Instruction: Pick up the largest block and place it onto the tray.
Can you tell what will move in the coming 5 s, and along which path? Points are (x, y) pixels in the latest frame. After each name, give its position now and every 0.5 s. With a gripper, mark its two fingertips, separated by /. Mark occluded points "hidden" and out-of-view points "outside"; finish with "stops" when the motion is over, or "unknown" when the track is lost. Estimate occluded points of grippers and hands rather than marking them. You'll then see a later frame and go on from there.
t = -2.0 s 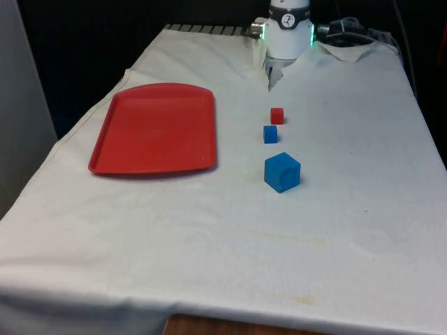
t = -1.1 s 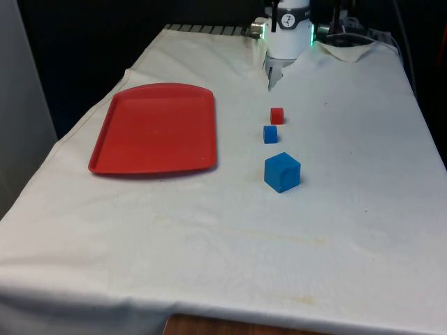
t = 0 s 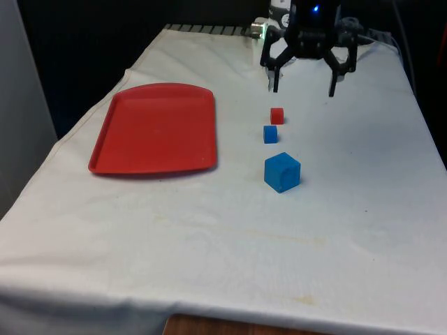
large blue cube: (282, 172) (282, 172) (282, 172) (282, 172) (282, 172) (282, 172) (282, 172) (282, 173) (282, 173) (282, 174) (278, 159)
black two-finger gripper: (275, 91)/(331, 96) (262, 112)/(315, 119) (263, 123)/(314, 133) (263, 134)/(312, 147) (264, 142)/(311, 158) (264, 150)/(308, 169) (262, 158)/(304, 179) (263, 161)/(301, 182) (266, 162)/(297, 182) (269, 162)/(293, 182) (266, 147)/(289, 167)

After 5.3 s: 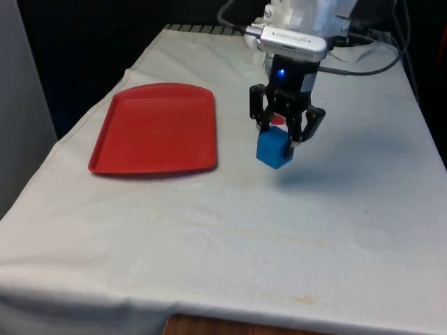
large blue cube: (275, 147) (257, 136) (240, 124) (227, 113) (211, 105) (194, 101) (181, 100) (165, 108) (160, 119) (159, 123) (158, 126)
black two-finger gripper: (263, 135)/(287, 156) (245, 123)/(269, 144) (229, 112)/(252, 132) (215, 102)/(238, 120) (199, 95)/(222, 113) (183, 92)/(205, 109) (170, 91)/(191, 107) (156, 98)/(175, 114) (150, 110)/(168, 125) (147, 114)/(169, 129) (145, 115)/(170, 131)

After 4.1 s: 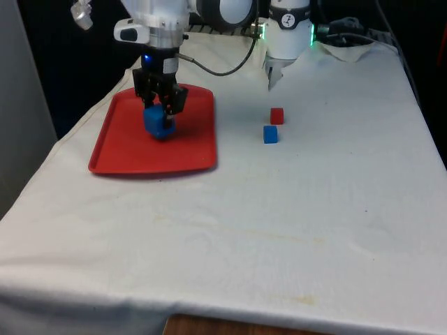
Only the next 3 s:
black two-finger gripper: (149, 112)/(168, 128) (147, 114)/(169, 129) (144, 116)/(170, 131) (139, 110)/(168, 125) (130, 95)/(162, 108) (125, 87)/(160, 99) (125, 82)/(164, 95)

